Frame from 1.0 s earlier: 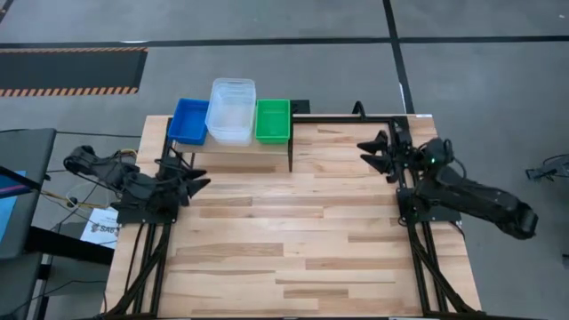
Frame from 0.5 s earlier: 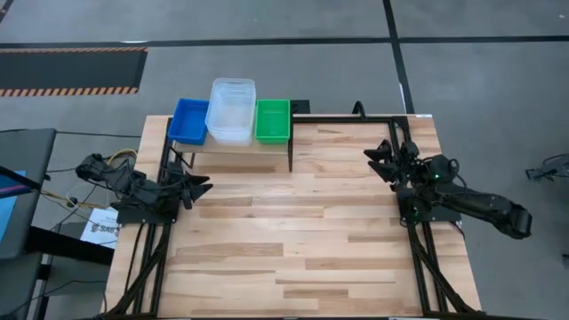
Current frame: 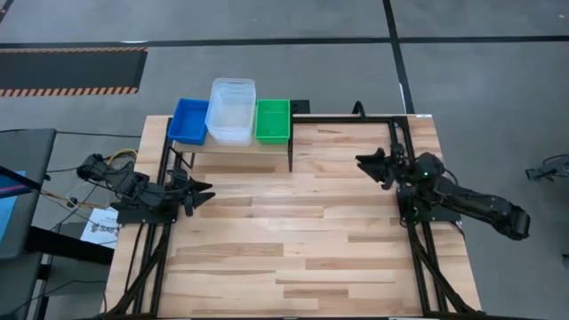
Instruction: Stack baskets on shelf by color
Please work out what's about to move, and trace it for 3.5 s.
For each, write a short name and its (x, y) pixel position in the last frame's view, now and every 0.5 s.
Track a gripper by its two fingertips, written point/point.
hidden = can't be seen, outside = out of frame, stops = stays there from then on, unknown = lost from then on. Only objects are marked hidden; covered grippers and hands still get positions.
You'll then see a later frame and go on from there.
robot's left gripper: (213, 186)/(215, 193) (213, 188)/(215, 193) (219, 193)/(218, 204) (219, 197)/(217, 208) stops
robot's right gripper: (357, 163)/(356, 155) (355, 174)/(353, 164) (354, 196)/(350, 182) stops

